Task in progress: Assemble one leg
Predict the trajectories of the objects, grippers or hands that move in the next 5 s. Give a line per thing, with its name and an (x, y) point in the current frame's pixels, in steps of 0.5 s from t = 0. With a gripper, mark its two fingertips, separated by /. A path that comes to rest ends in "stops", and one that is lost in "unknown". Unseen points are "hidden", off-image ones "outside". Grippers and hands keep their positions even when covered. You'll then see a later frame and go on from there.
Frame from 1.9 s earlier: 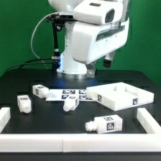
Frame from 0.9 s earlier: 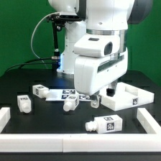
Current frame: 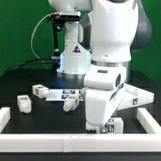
white square table leg: (106, 126) (82, 116) (57, 116) (46, 118) stops
white square tabletop: (120, 96) (120, 96) (120, 96) (120, 96) (120, 96) (120, 96) (120, 96) (120, 96) (119, 96) (116, 92) (112, 85)
gripper: (105, 134)/(111, 124) (98, 127)/(101, 123) (48, 119)/(52, 115) (45, 122)/(50, 118) (60, 92)/(73, 86) (80, 86)/(93, 81) (102, 89)/(114, 85) (98, 105)/(111, 99) (99, 105)/(108, 101) (100, 99)/(102, 99) (90, 81)/(92, 81)

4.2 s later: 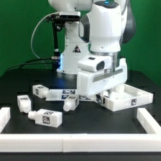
white square tabletop: (119, 96) (115, 90) (110, 83) (103, 87) (100, 96) (101, 107) (104, 116) (110, 124) (118, 125) stops
gripper: (102, 103)/(105, 102) (95, 87)/(96, 87) (90, 82)/(92, 82) (70, 92)/(73, 92) (67, 97)/(69, 96) (67, 115)/(69, 115) (67, 117)/(69, 117) (70, 130)/(73, 130) (79, 130)/(82, 130) (72, 123)/(93, 123) (68, 104)/(96, 103)

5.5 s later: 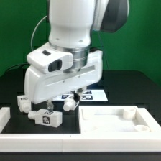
white square table leg: (46, 118) (46, 118) (46, 118) (46, 118) (46, 118) (46, 117) (46, 116) (45, 115) (72, 85) (74, 85) (107, 81)
gripper: (55, 109)/(76, 101) (50, 113)/(66, 102) (42, 113)/(60, 102) (45, 115)/(62, 104) (48, 113)/(65, 103) (47, 117)/(63, 106) (39, 122)/(56, 111) (44, 119)/(51, 114) (62, 88)/(71, 86) (67, 87)/(77, 85) (102, 82)/(114, 81)

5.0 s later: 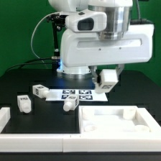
white square table leg: (107, 81) (107, 83) (123, 92) (136, 104) (143, 99) (146, 103) (145, 109) (145, 111) stops
gripper: (102, 82)/(114, 81) (100, 83)/(113, 82) (116, 92)/(129, 92) (127, 103)/(139, 103) (137, 97)/(150, 96) (140, 102)/(152, 101) (139, 109)/(151, 108) (139, 112)/(151, 111) (138, 113)/(152, 112) (130, 115)/(158, 113) (129, 109)/(158, 105)

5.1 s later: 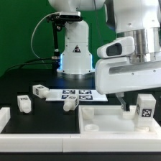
gripper: (130, 110)/(159, 106) (133, 112)/(158, 109) (137, 112)/(151, 112) (143, 113)/(152, 116) (138, 111)/(159, 116) (131, 108)/outside (131, 108)/(157, 106) (138, 107)/(152, 108) (141, 107)/(149, 111) (137, 106)/(158, 110) (134, 106)/outside

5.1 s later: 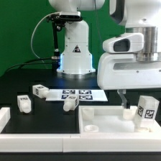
gripper: (132, 108)/outside (138, 108)/(153, 108) (138, 107)/(149, 110) (137, 106)/(146, 111) (130, 107)/(160, 111) (133, 109)/(160, 109) (138, 108)/(152, 110) (137, 108)/(143, 112) (134, 107)/(156, 113) (129, 109)/(159, 113) (131, 112)/(158, 112)

